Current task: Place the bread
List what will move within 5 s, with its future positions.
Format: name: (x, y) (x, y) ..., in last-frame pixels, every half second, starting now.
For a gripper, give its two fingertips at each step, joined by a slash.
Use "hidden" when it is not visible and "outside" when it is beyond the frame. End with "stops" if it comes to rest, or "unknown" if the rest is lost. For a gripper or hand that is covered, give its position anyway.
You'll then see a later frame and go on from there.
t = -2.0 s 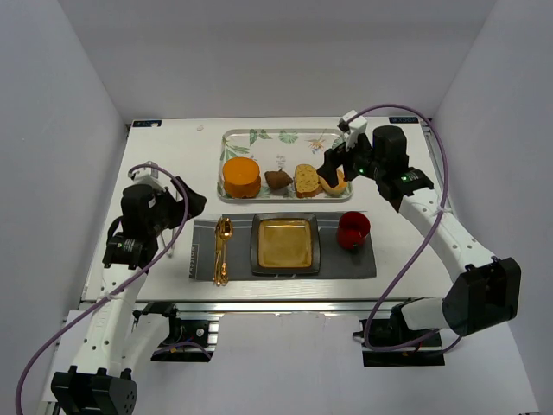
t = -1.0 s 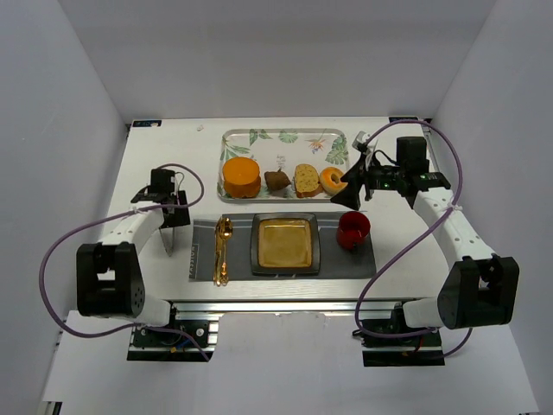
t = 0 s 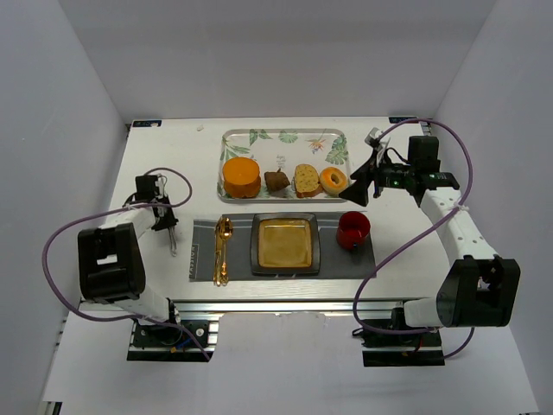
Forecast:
metal tongs: (169, 216) (222, 172) (270, 175) (279, 166) (281, 177) (286, 175) (282, 173) (265, 176) (251, 231) (252, 220) (257, 186)
yellow bread slice: (307, 181) (307, 181) (307, 181) (307, 181) (307, 181) (309, 181) (309, 175) (302, 173) (293, 234) (291, 243) (291, 243)
robot's left gripper: (169, 225)/(172, 224) (224, 185)/(228, 185) (264, 185)/(272, 183) (273, 173)/(283, 171) (273, 183)/(283, 182) (278, 183)/(287, 182) (281, 183)/(285, 182) (261, 171)/(265, 170) (247, 242)/(251, 241) (241, 225)/(252, 225) (250, 191)/(261, 194)
robot's right gripper: (339, 194)/(349, 177) (339, 192)/(350, 176) (342, 191)/(353, 175) (348, 190)/(359, 175) (349, 192)/(360, 177) (349, 191)/(360, 176) (350, 191)/(361, 177) (349, 191)/(360, 177) (349, 194)/(358, 180) stops

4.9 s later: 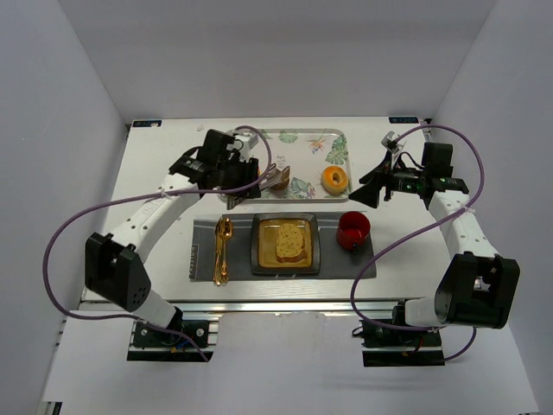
metal tongs: (257, 186) (261, 191) (263, 195) (263, 195) (252, 201) (241, 228) (240, 244) (243, 253) (253, 244) (278, 209) (301, 179)
brown croissant: (279, 179) (279, 180) hidden hidden (275, 177) (268, 201) (266, 213) (266, 222) (268, 226) stops
robot's left gripper: (249, 192)/(260, 195) (253, 196)/(265, 202) (253, 199)/(264, 207) (254, 197)/(259, 200) (251, 194)/(256, 196) (232, 244)/(237, 245) (238, 254)/(242, 256) (236, 260)/(245, 263) (235, 262)/(244, 265) (259, 224)/(271, 225) (291, 186)/(304, 184)

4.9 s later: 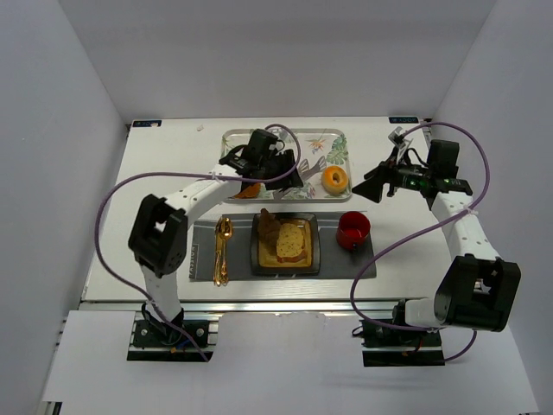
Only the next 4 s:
metal tongs: (300, 178) (309, 184) (303, 188) (276, 209) (259, 232) (257, 237) (253, 216) (198, 214) (160, 214)
golden ring bagel: (334, 180) (335, 180) (333, 182) (317, 200) (299, 228) (294, 236) stops
robot's left gripper: (290, 187)/(303, 185) (300, 190)/(311, 188) (300, 198)/(305, 198) (271, 208)/(276, 208) (251, 244)/(257, 245) (247, 241)/(257, 243) (251, 224)/(254, 225) (181, 216)/(183, 215) (161, 228)/(171, 226)

